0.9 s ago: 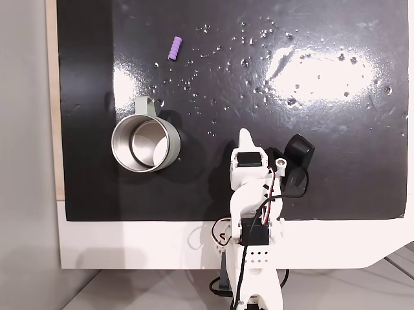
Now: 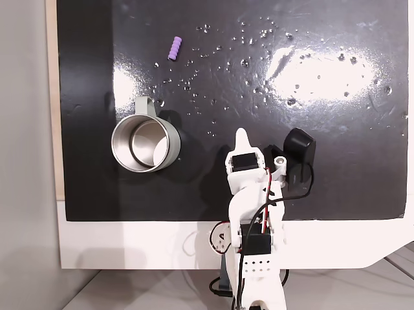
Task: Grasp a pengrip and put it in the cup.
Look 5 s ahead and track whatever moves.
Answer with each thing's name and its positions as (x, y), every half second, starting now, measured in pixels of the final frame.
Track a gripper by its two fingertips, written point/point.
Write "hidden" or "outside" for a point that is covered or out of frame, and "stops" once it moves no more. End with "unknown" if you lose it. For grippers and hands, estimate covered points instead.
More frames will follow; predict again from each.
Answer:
gripper: (243, 131)/(243, 131) (239, 89)/(236, 77) (231, 69)/(223, 46) (213, 57)/(202, 33) (207, 49)/(192, 28) (184, 41)/(165, 26) (185, 50)/(168, 38) (185, 53)/(183, 52) (190, 56)/(190, 55) (199, 31)/(199, 31) (177, 84)/(177, 84)

